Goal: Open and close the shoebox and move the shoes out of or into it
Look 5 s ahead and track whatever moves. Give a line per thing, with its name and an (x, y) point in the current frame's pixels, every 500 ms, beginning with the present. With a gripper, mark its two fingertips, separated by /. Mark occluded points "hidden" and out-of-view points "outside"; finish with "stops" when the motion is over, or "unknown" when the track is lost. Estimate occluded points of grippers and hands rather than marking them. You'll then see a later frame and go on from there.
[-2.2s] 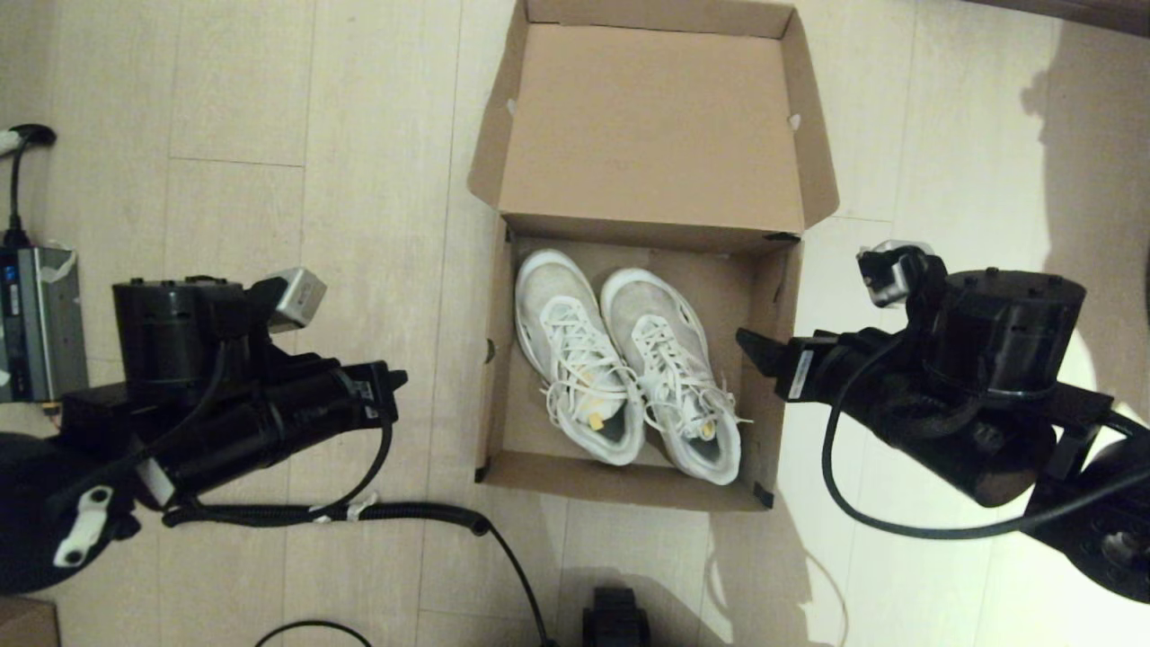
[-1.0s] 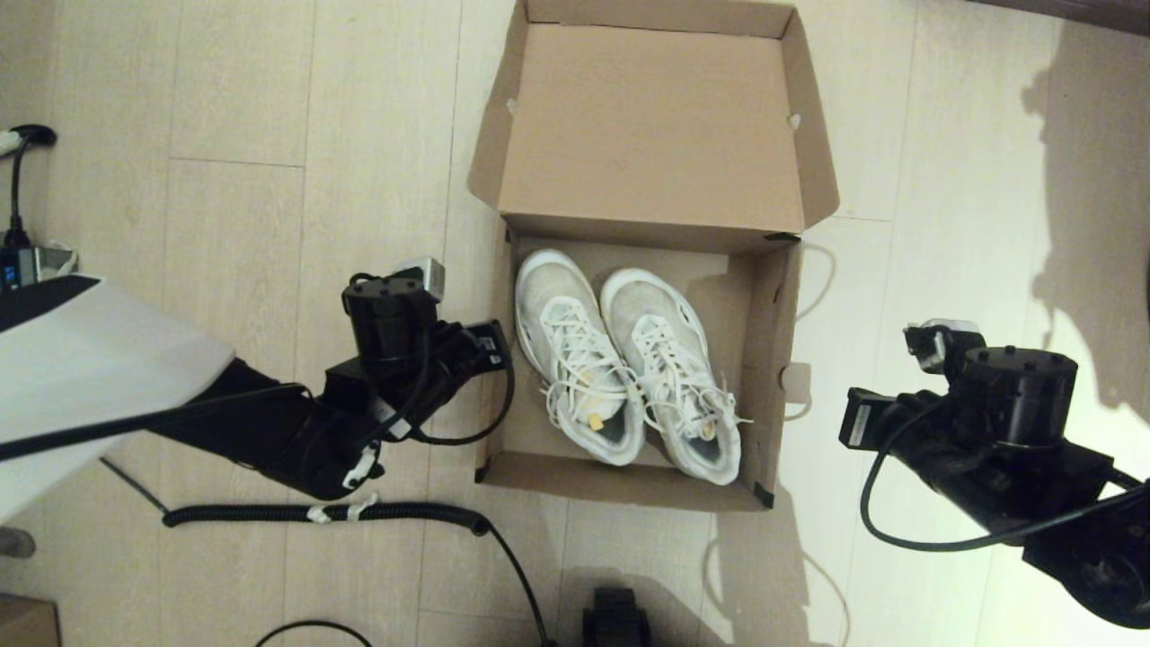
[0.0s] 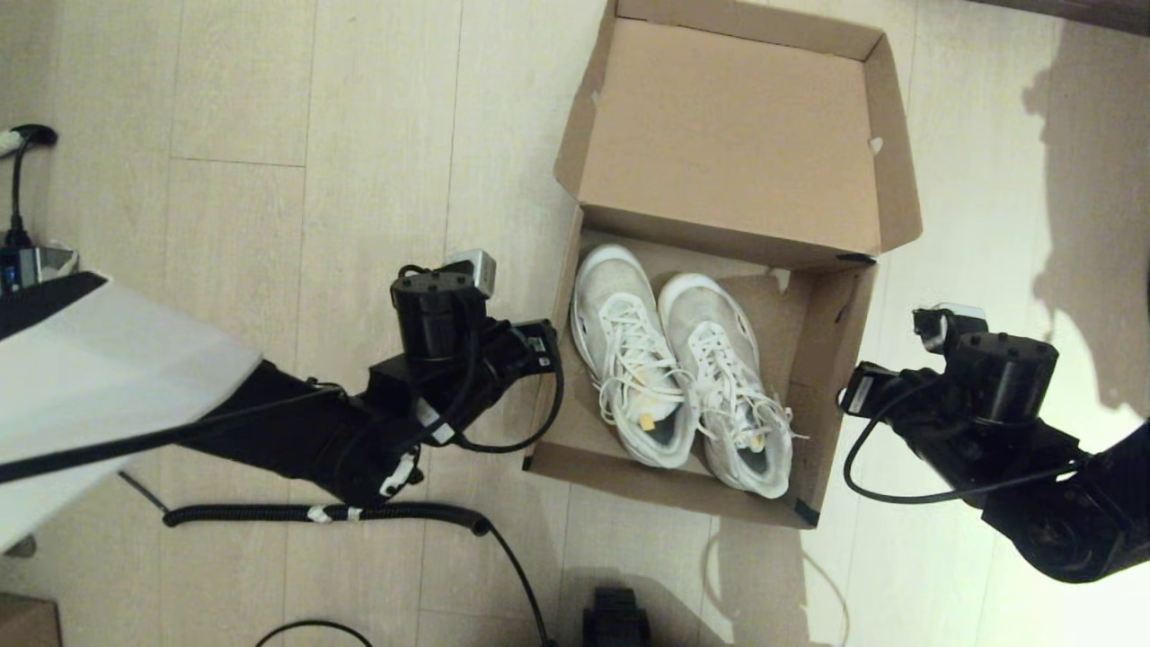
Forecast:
brown cardboard shoebox: (722, 253) (708, 238) (702, 232) (680, 234) (587, 234) (550, 234) (550, 234) (560, 237) (582, 243) (597, 245) (603, 247)
robot's left gripper: (532, 326)/(535, 326) (524, 377)/(527, 377) (528, 381)/(530, 381) (467, 326)/(469, 325) (395, 225)/(398, 224) (389, 179)/(391, 178) (262, 203)/(265, 203) (305, 275)/(307, 275) (357, 276)/(359, 275) (308, 277)/(311, 276) (331, 334)/(333, 334)
robot's right gripper: (860, 369)/(863, 369) (843, 312)/(845, 313) (866, 306)/(869, 307) (906, 293)/(909, 294) (949, 254)/(951, 256) (951, 276)/(953, 277) (954, 303)/(956, 305) (944, 322)/(946, 323) (947, 323)/(949, 324) (954, 323)/(956, 324) (952, 332)/(954, 333)

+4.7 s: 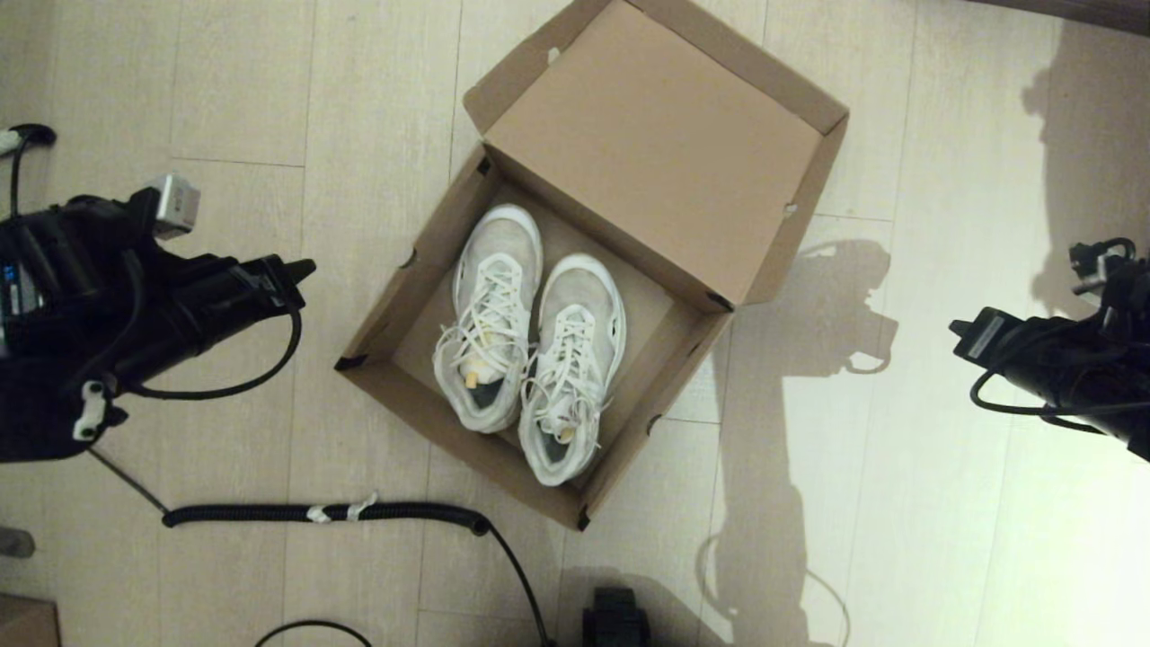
brown cardboard shoebox: (602, 246) (605, 248) (629, 253) (636, 253) (643, 253) (658, 248) stops
robot's left gripper: (297, 276)/(299, 276) (352, 350)/(354, 350) (421, 380)/(422, 379) (359, 370)/(361, 369) (451, 423)/(453, 423) (459, 423)/(461, 423) (402, 265)/(404, 265) (419, 184)/(420, 183) (466, 185)/(467, 185) (487, 181)/(488, 180) (493, 164)/(494, 163)
robot's right gripper: (953, 325)/(956, 326) (950, 337)/(953, 338) (952, 337)/(954, 338) (951, 344)/(953, 345) (951, 345)/(953, 346) (951, 331)/(954, 332) (905, 254)/(906, 256) (878, 216)/(879, 218) (873, 184)/(873, 186) (839, 190)/(839, 192) (832, 172)/(831, 174)

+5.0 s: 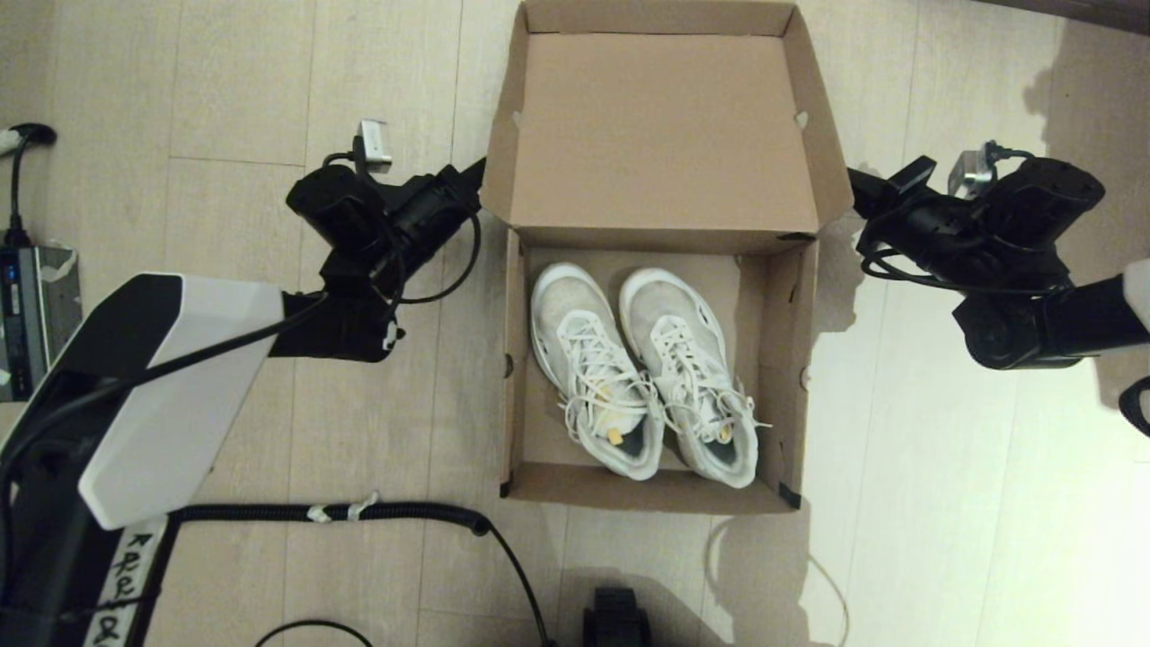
brown cardboard shoebox: (661, 248) (663, 248) (666, 242) (670, 233) (674, 225) (678, 217) (681, 207) (683, 202) (684, 201) (685, 199) (694, 195)
robot's left gripper: (493, 164)/(494, 163) (512, 176)/(513, 175) (520, 169)/(521, 168) (523, 155)/(524, 154) (521, 135)/(521, 133) (519, 120)/(520, 119) (518, 102)/(519, 101) (512, 107)/(513, 106) (483, 82)/(484, 81) (455, 32)/(456, 30) (443, 5)/(444, 3)
robot's right gripper: (832, 172)/(831, 174) (808, 178)/(807, 180) (811, 161)/(810, 163) (813, 136)/(812, 139) (819, 119)/(817, 122) (825, 106)/(822, 109) (843, 65)/(840, 68) (871, 15)/(868, 19) (877, 3)/(874, 7) outside outside

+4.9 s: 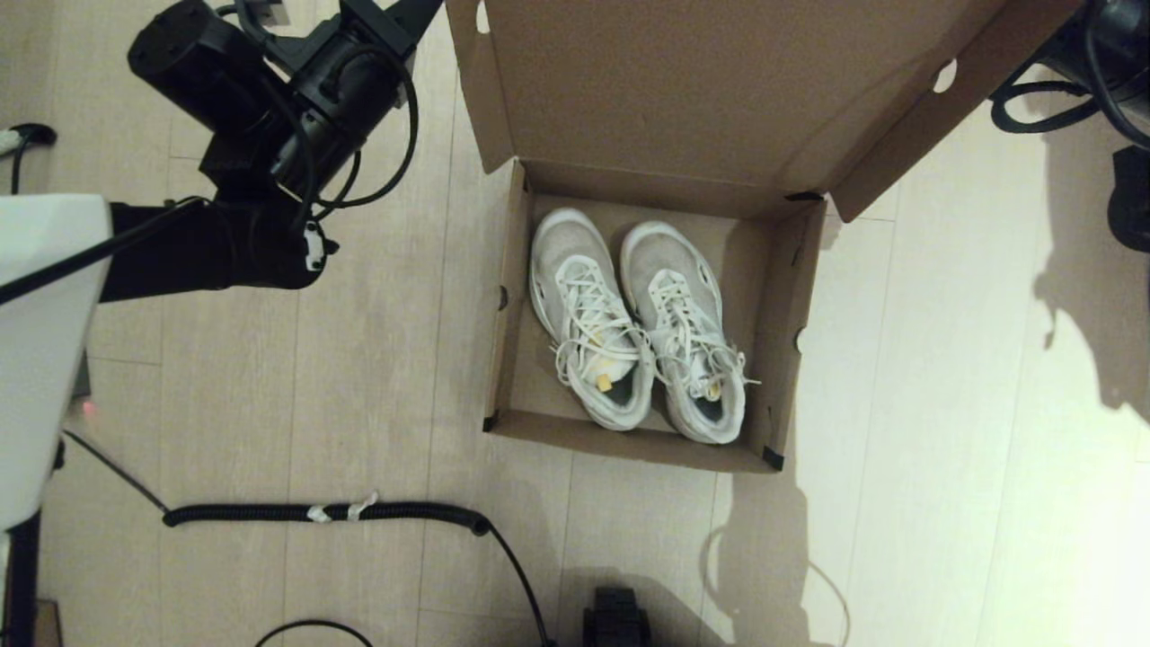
brown cardboard shoebox: (692, 196) (710, 189) (691, 235) (669, 284) (652, 320) stops
robot's left gripper: (445, 5)/(446, 3) outside outside outside (462, 242)/(463, 242) (366, 299)/(369, 300) (104, 433)/(109, 433) outside outside stops
robot's right gripper: outside outside (1067, 51)/(1061, 58) (1134, 227)/(1126, 233) (974, 361)/(971, 362) (962, 429)/(964, 428) outside outside outside stops

